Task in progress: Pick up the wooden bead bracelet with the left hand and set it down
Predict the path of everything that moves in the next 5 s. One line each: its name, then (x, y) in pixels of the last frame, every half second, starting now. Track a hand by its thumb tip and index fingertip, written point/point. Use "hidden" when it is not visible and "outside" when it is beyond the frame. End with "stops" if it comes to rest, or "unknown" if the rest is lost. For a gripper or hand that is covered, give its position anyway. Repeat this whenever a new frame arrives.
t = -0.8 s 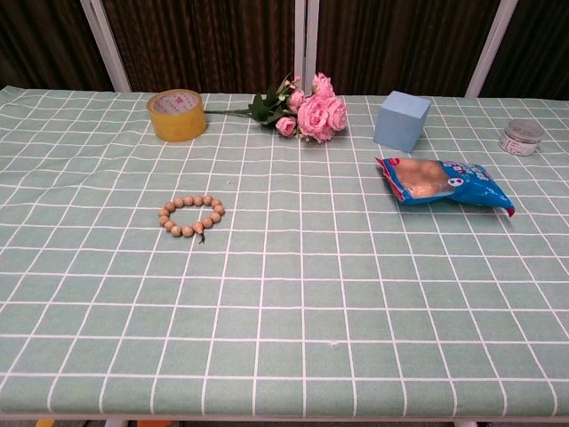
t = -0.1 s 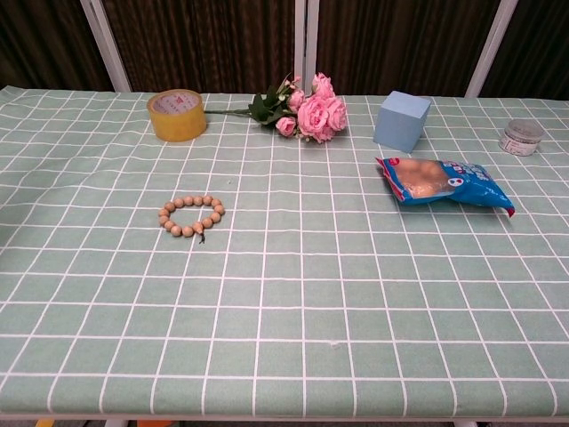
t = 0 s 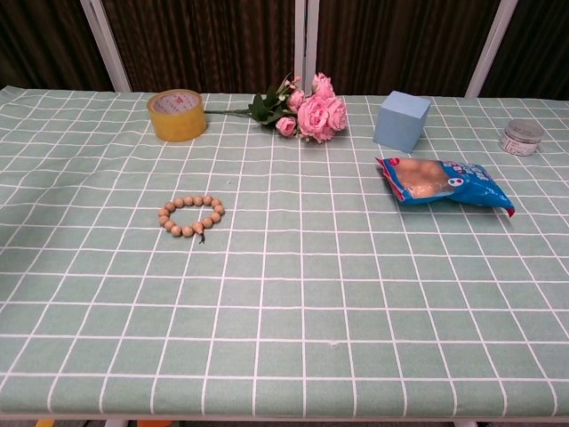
wooden bead bracelet: (191, 216) (191, 216) (191, 216) (190, 215) (188, 215) (176, 215) (170, 179) (171, 157) (157, 143) (145, 131) (142, 131)
left robot hand: outside (127, 214)/(170, 175) (145, 229)/(178, 199) (161, 237)/(179, 217) (164, 232)/(169, 223) (162, 205)/(166, 197) (166, 163)/(155, 171) (140, 85)/(166, 140) (143, 101)/(149, 126) (142, 108)/(136, 114) (130, 88)/(140, 115)

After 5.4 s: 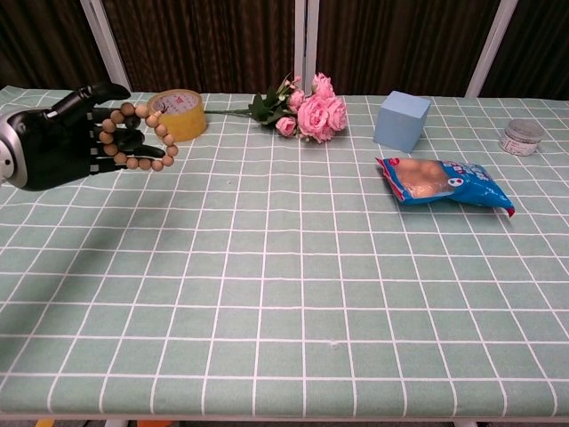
wooden bead bracelet: (138, 138) (134, 139) (144, 135) (147, 137) (140, 140) (141, 143) (154, 142) (158, 135) (162, 133) (175, 166) (188, 209)
left robot hand: (129, 94)/(133, 122) (132, 102)/(130, 121) (123, 98)/(138, 120) (123, 95)/(142, 122) (130, 97)/(134, 125) (134, 108)/(135, 127) (136, 119)/(147, 130) (130, 115)/(159, 124) (128, 103)/(168, 124) (126, 106)/(150, 124) (119, 127)/(116, 112)

